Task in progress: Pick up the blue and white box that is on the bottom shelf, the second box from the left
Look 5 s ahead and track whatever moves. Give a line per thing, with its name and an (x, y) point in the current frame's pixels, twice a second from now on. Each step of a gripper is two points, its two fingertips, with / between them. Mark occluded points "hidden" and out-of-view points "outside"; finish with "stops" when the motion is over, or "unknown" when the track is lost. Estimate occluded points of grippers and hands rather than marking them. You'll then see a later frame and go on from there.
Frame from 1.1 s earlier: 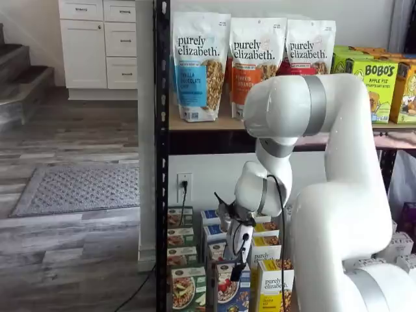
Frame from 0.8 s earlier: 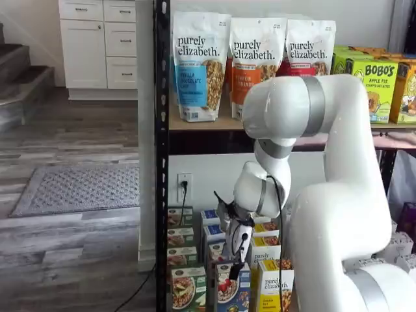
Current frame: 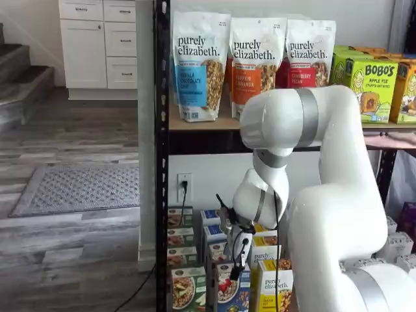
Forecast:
robot gripper: (234, 279)/(233, 261) (235, 280)/(233, 262) (235, 283)/(233, 265) (235, 289)/(233, 271) (234, 290)/(233, 275) (233, 289)/(232, 279) (232, 288)/(231, 281) stops

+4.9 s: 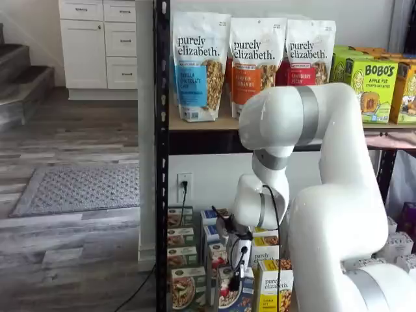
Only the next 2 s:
blue and white oatmeal box: (235, 294) (235, 295) (237, 295) (240, 291) (245, 286)
robot gripper: (233, 291)/(233, 283) (233, 291)/(233, 284) (235, 291)/(234, 284) (238, 285)/(237, 278) (243, 278)/(241, 272)

